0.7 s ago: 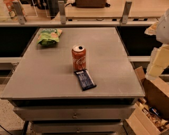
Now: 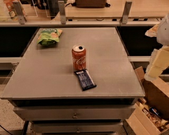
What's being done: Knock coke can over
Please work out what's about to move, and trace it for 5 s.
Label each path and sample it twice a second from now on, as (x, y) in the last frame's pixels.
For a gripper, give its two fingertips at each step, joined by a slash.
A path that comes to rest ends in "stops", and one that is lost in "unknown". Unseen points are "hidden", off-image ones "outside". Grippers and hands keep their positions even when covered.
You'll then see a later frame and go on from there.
red Coca-Cola can: (79, 58) (79, 58) (79, 58) (79, 58) (79, 58) (79, 58) (79, 58) (79, 58) (77, 58) (73, 59) (70, 61)
robot gripper: (147, 78)/(146, 34) (140, 79)/(143, 39) (133, 79)/(140, 43) (129, 80)/(138, 47) (124, 80)/(133, 47) (106, 83)/(115, 49) (92, 83)/(100, 50) (80, 82)/(88, 50) (71, 78)/(80, 50) (66, 72)/(74, 53) (66, 69)/(72, 55)

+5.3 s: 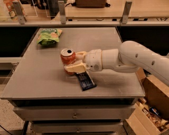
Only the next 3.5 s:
red Coca-Cola can: (69, 62) (69, 58) (67, 53) (68, 50) (73, 49) (80, 49) (86, 50) (90, 51)
robot gripper: (65, 68)/(71, 56) (65, 65)/(70, 53) (65, 60)/(68, 49) (66, 56)/(68, 46) (72, 56)/(73, 46) (80, 57)/(80, 46) (86, 57)/(87, 47) (91, 58)/(91, 47)

